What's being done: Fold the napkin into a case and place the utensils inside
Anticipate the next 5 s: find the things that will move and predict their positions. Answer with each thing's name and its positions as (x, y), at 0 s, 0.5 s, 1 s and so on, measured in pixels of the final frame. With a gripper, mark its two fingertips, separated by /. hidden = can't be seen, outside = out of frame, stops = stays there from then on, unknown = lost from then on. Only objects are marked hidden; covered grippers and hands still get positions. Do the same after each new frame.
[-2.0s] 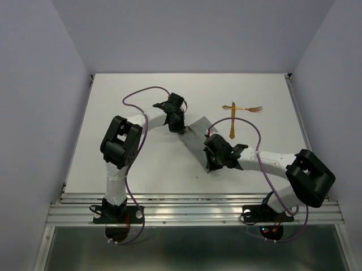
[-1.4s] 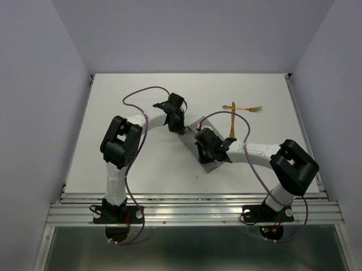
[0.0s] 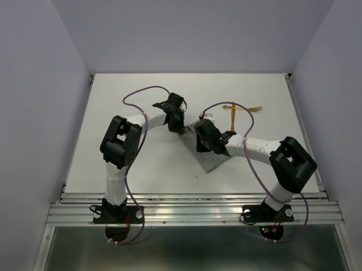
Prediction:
grey cloth napkin: (205, 145) (205, 145) (205, 145) (205, 145) (204, 145) (202, 146) (201, 146) (198, 151) (198, 154) stops
robot's left gripper: (183, 132)/(183, 132) (184, 129)/(184, 129) (186, 127)/(186, 127) (188, 127)/(188, 127) (188, 126)/(188, 126) (184, 129)/(184, 129) (179, 133)/(179, 133) (174, 137)/(174, 137) (179, 134)/(179, 134) (175, 123)/(175, 123) (169, 141)/(169, 141)
robot's right gripper: (197, 146)/(198, 146) (200, 150)/(200, 150) (199, 150)/(200, 150) (199, 150)/(200, 150) (202, 149)/(202, 149) (210, 160)/(211, 160) (209, 161)/(209, 161) (202, 170)/(203, 170) (205, 144)/(206, 144) (212, 135)/(213, 135) (212, 148)/(213, 148)

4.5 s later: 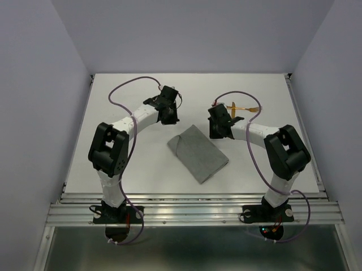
grey cloth napkin: (198, 154) (197, 155) (189, 159) (189, 159) (189, 159) (190, 159) (190, 158) (188, 159) stops
robot's left gripper: (175, 123)/(175, 123) (169, 141)/(169, 141) (169, 139)/(169, 139) (176, 140)/(176, 140) (176, 142)/(176, 142) (176, 141)/(176, 141) (178, 139)/(178, 139) (178, 139)/(178, 139) (177, 139)/(177, 139) (176, 135)/(176, 135) (167, 143)/(167, 143)
robot's right gripper: (212, 135)/(213, 135) (212, 148)/(213, 148) (208, 148)/(211, 148) (193, 136)/(201, 136) (192, 137)/(197, 137) (194, 137)/(194, 137) (189, 135)/(189, 135) (178, 139)/(178, 139) stops

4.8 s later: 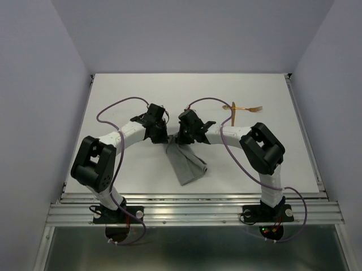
robot's left gripper: (168, 142)/(168, 142) (169, 142)/(169, 142) (170, 142)/(170, 142) (170, 142)/(170, 142) (165, 139)/(165, 139) (160, 140)/(171, 134) (164, 142)/(171, 137) (165, 141)/(174, 134) (164, 142)/(174, 134) (164, 145)/(170, 140) (164, 144)/(170, 140)
robot's right gripper: (177, 141)/(177, 141) (178, 141)/(178, 141) (177, 138)/(177, 138) (173, 139)/(173, 139) (172, 139)/(172, 139) (172, 139)/(172, 139) (173, 139)/(173, 139) (174, 141)/(174, 141) (172, 145)/(172, 145) (171, 146)/(172, 146) (170, 145)/(177, 144)

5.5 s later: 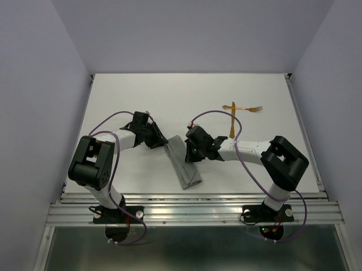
grey cloth napkin: (183, 163) (182, 162) (180, 162) (184, 156) (189, 152) (189, 152) (189, 152) (189, 152) (191, 154) (195, 155) (196, 156)
robot's left gripper: (163, 144)/(167, 141) (160, 137)/(164, 134) (156, 134)/(162, 132) (156, 136)/(162, 132) (153, 135)/(161, 131) (139, 133)/(148, 128) (139, 137)/(148, 132) (140, 138)/(148, 132) (147, 138)/(155, 134) (163, 141)/(163, 141) (170, 145)/(170, 145)
robot's right gripper: (186, 160)/(186, 160) (189, 161)/(189, 161) (184, 180)/(184, 180) (200, 164)/(201, 164) (175, 139)/(191, 136) (166, 139)/(178, 135) (166, 140)/(175, 137) (170, 139)/(171, 138) (174, 142)/(174, 142) stops

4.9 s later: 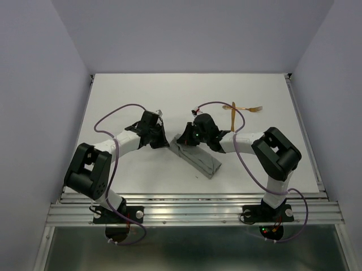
grey cloth napkin: (196, 156) (196, 156) (196, 156) (196, 156) (196, 156) (197, 156) (199, 157) (199, 155) (202, 156) stops
robot's left gripper: (169, 145)/(169, 145) (175, 143)/(175, 143) (172, 147)/(179, 146) (174, 148)/(178, 147) (176, 146)/(176, 146) (177, 145)/(177, 145) (179, 143)/(179, 143) (182, 141)/(182, 141) stops
robot's right gripper: (177, 142)/(177, 142) (176, 141)/(176, 141) (177, 140)/(177, 140) (177, 139)/(177, 139) (178, 140)/(178, 140) (180, 142)/(180, 142) (181, 146)/(181, 146) (181, 143)/(181, 143) (183, 145)/(185, 145) (185, 138)/(186, 138) (185, 144)/(185, 144)

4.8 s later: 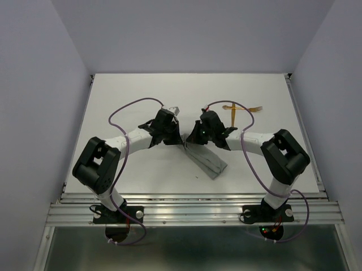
robot's left gripper: (182, 142)/(182, 142) (182, 142)/(182, 142) (182, 143)/(182, 143) (182, 143)/(182, 143) (181, 143)/(181, 143) (182, 143)/(182, 143) (182, 143)/(182, 143) (182, 143)/(182, 143) (181, 143)/(181, 143) (183, 142)/(183, 142) (188, 137)/(188, 137)
robot's right gripper: (186, 140)/(186, 140) (183, 144)/(183, 144) (183, 139)/(183, 139) (180, 143)/(180, 143) (181, 140)/(181, 140) (183, 140)/(183, 140) (182, 144)/(182, 144) (180, 143)/(180, 143) (179, 144)/(179, 144) (183, 140)/(183, 140) (195, 138)/(195, 138)

